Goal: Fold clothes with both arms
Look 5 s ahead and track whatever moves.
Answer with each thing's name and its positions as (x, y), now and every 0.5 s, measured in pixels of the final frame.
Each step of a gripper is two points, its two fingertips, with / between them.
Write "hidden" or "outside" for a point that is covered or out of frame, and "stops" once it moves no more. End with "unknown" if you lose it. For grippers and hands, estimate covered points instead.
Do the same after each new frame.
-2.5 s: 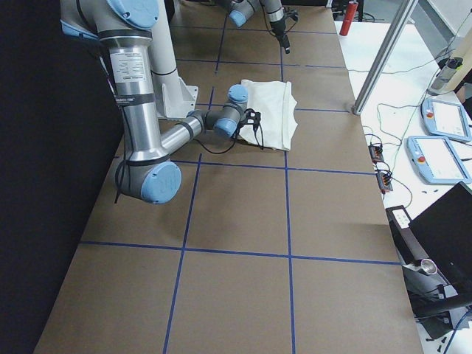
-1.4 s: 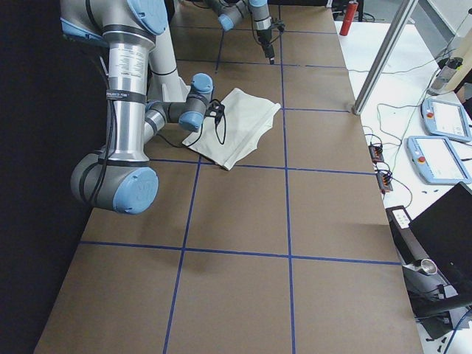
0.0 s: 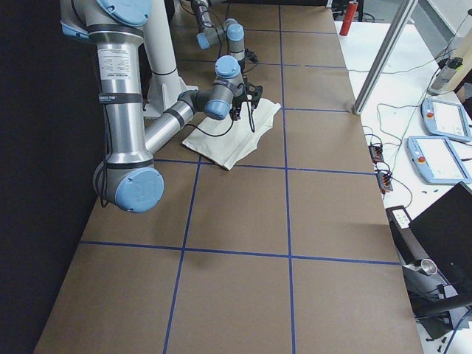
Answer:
cream white shirt: (233, 128) (233, 128) (238, 123) (243, 118) (249, 113) (266, 106) (271, 105) stops
robot's left gripper: (238, 85)/(243, 91) (233, 87)/(239, 93) (234, 90)/(235, 92) (238, 89)/(238, 90) (267, 80)/(267, 80) (301, 81)/(301, 81) (311, 80)/(312, 82) (305, 67)/(311, 73) (289, 52)/(293, 58) (279, 49)/(282, 56) (277, 51)/(280, 57)
robot's right gripper: (246, 100)/(239, 118) (246, 101)/(239, 119) (246, 101)/(239, 119) (246, 103)/(239, 120) (246, 103)/(239, 121) (247, 105)/(240, 123) (248, 108)/(241, 125) (249, 111)/(242, 127) (241, 105)/(237, 118) (232, 106)/(229, 118) (227, 111)/(224, 122)

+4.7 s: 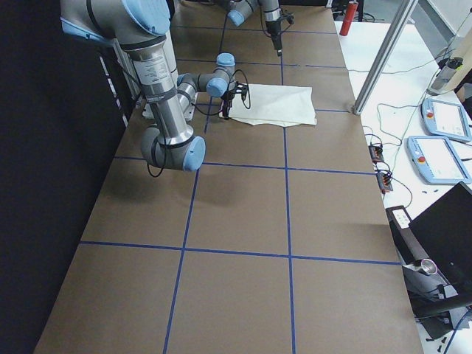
robot's left gripper: (278, 50)/(281, 56) (276, 51)/(279, 58) (276, 52)/(279, 58) (273, 55)/(276, 61) (271, 56)/(274, 63) (258, 66)/(263, 72) (233, 80)/(241, 86) (228, 81)/(235, 88) (226, 83)/(232, 89) (228, 86)/(229, 88) (227, 84)/(227, 84)
robot's right gripper: (230, 108)/(227, 119) (227, 113)/(224, 123) (228, 113)/(225, 123) (234, 118)/(231, 128) (240, 120)/(238, 129) (242, 105)/(240, 116) (244, 96)/(243, 108) stops

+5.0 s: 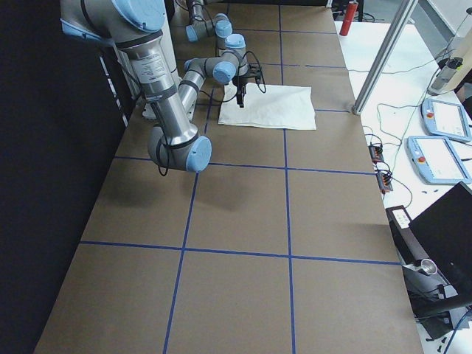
cream white shirt: (268, 107) (267, 106) (266, 105) (266, 105) (266, 105) (266, 105) (266, 105) (266, 105) (266, 105) (262, 105) (252, 105)
robot's left gripper: (227, 84)/(227, 85) (226, 82)/(226, 82) (225, 82)/(226, 82) (225, 82)/(225, 82) (225, 82)/(225, 82) (225, 82)/(225, 82) (225, 82)/(225, 82) (225, 82)/(225, 83) (225, 82)/(225, 83) (222, 79)/(222, 79) (209, 75)/(209, 75)
robot's right gripper: (244, 95)/(242, 107) (232, 95)/(224, 106) (228, 100)/(218, 111) (229, 106)/(218, 116) (229, 110)/(219, 119) (229, 112)/(219, 122) (227, 114)/(221, 120) (227, 115)/(222, 119) (227, 115)/(226, 115) (222, 110)/(222, 110) (206, 104)/(205, 104)

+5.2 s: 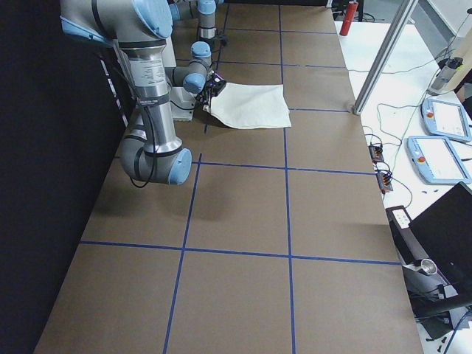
cream white shirt: (248, 105) (255, 106) (261, 107) (272, 108) (279, 108) stops
robot's left gripper: (208, 73)/(209, 74) (228, 67)/(228, 68) (258, 72)/(258, 72) (273, 78)/(273, 78) (280, 78)/(281, 78) (284, 80)/(285, 81) (296, 70)/(299, 75) (288, 75)/(294, 77) (271, 86)/(277, 87) (257, 92)/(264, 95) (242, 90)/(248, 92)
robot's right gripper: (207, 103)/(207, 103) (232, 99)/(232, 99) (261, 105)/(261, 106) (277, 110)/(277, 111) (287, 107)/(286, 107) (292, 106)/(291, 108) (305, 97)/(299, 108) (311, 96)/(305, 108) (316, 100)/(311, 113) (318, 100)/(314, 113) (320, 100)/(315, 114)

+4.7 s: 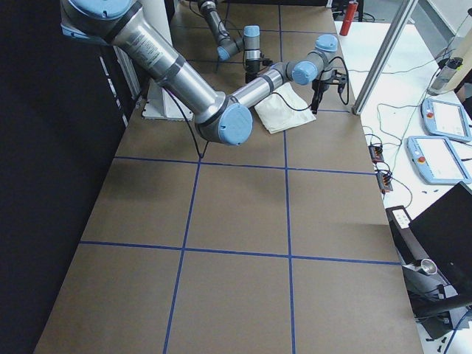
robot's left gripper: (251, 93)/(257, 95) (241, 85)/(247, 88) (269, 54)/(272, 57) (294, 14)/(294, 21) outside outside outside outside stops
robot's right gripper: (319, 100)/(314, 113) (319, 103)/(315, 116) (311, 127)/(309, 143) (302, 175)/(305, 195) (273, 224)/(278, 250) (263, 230)/(268, 256) (262, 229)/(265, 256) (262, 230)/(265, 257) (263, 227)/(265, 254) (263, 222)/(265, 249) (263, 222)/(265, 249)

